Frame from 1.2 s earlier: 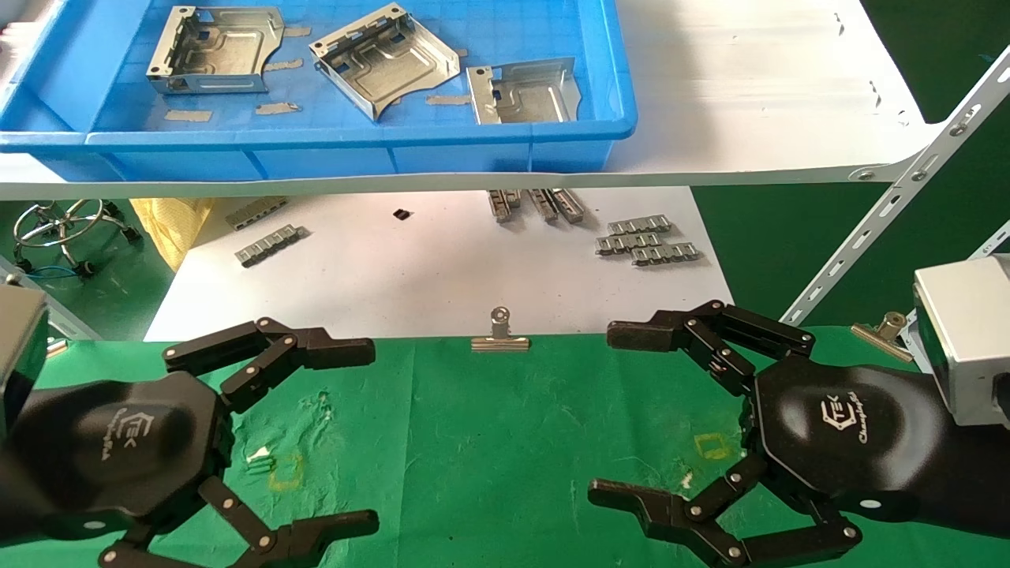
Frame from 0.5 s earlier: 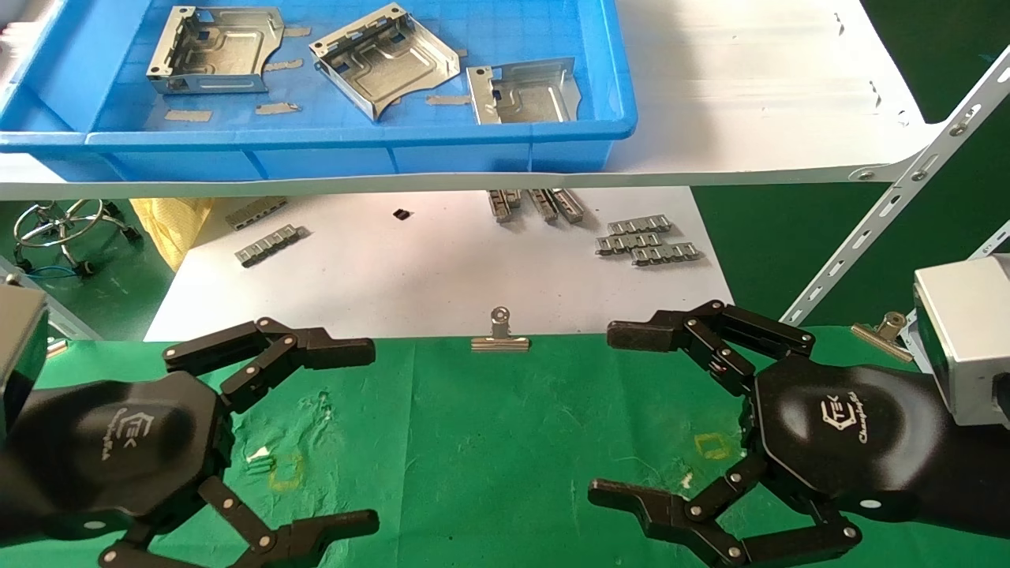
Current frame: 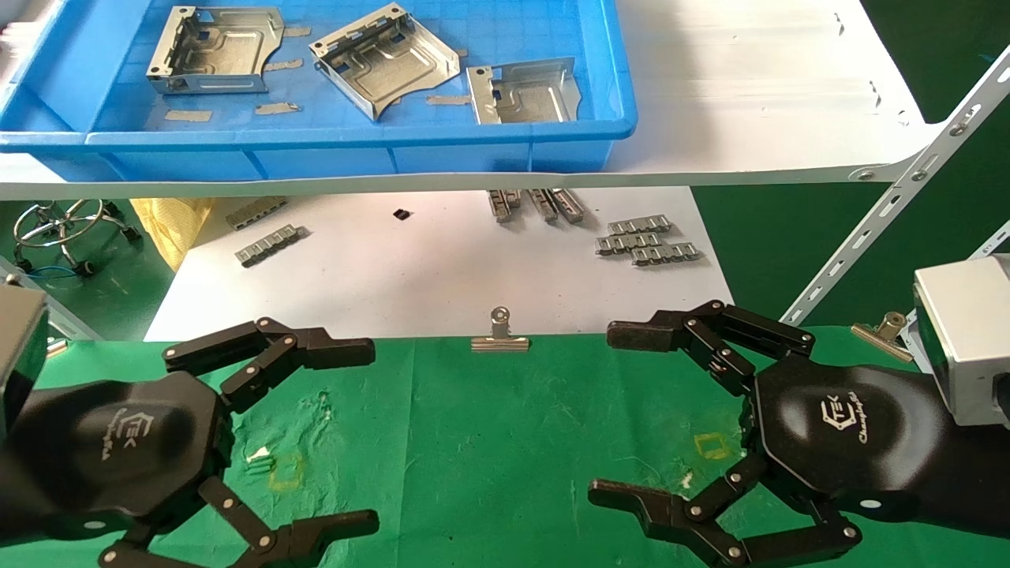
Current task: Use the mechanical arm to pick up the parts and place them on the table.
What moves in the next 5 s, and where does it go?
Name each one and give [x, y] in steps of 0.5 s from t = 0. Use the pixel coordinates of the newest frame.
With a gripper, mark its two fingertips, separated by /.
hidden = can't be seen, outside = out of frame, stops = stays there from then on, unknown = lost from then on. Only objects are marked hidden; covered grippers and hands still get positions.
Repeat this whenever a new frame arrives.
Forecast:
silver stamped metal bracket: [385, 60] [385, 60] [385, 60] [385, 60] [385, 60] [385, 60] [385, 60] [385, 60] [386, 58] [391, 39] [383, 80]
robot's left gripper: [339, 533]/[345, 391] [339, 533]/[345, 391] [339, 533]/[345, 391] [339, 533]/[345, 391] [340, 497]/[343, 360] [348, 217]/[321, 126] [363, 63]/[314, 16] [375, 64]/[328, 27] [373, 55]/[342, 31] [368, 19]/[356, 10] [365, 2]/outside
robot's right gripper: [549, 496]/[563, 346] [549, 496]/[563, 346] [548, 494]/[561, 347] [538, 474]/[550, 359] [528, 439]/[534, 384] [527, 417]/[529, 404] [527, 414]/[528, 407] [527, 420]/[529, 401] [529, 446]/[537, 379] [541, 481]/[554, 354] [549, 495]/[562, 346]

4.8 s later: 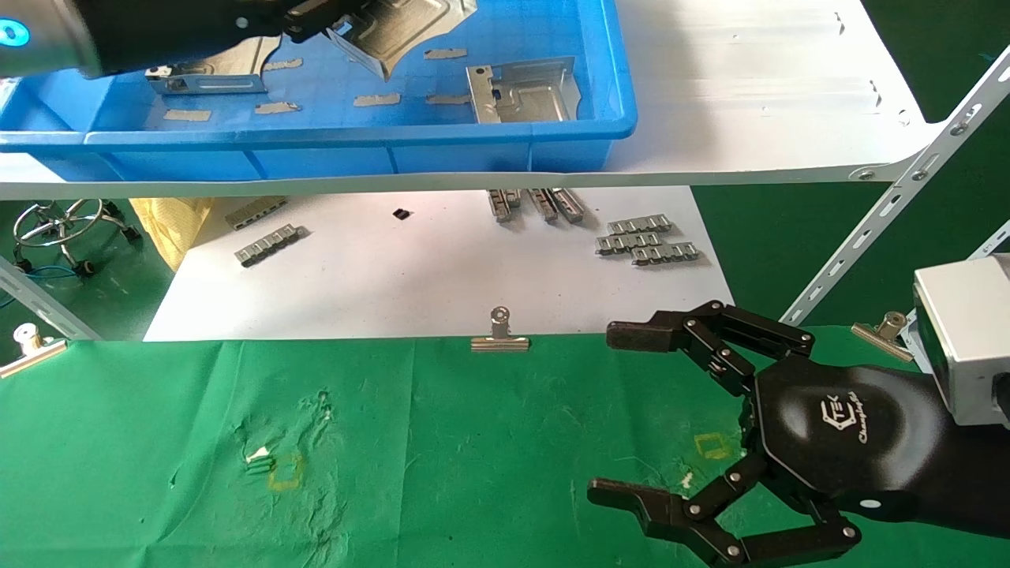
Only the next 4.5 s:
silver stamped metal bracket: [396, 14] [364, 180] [332, 346] [300, 449] [277, 460] [270, 463] [274, 460] stops
robot's left gripper: outside [333, 61]/[328, 47] [309, 290]/[307, 275] [290, 409]/[291, 397] [273, 432]/[275, 422] [278, 431]/[279, 416] [283, 433]/[278, 395] [284, 443]/[274, 382] [303, 429]/[290, 355] [321, 423]/[308, 340]

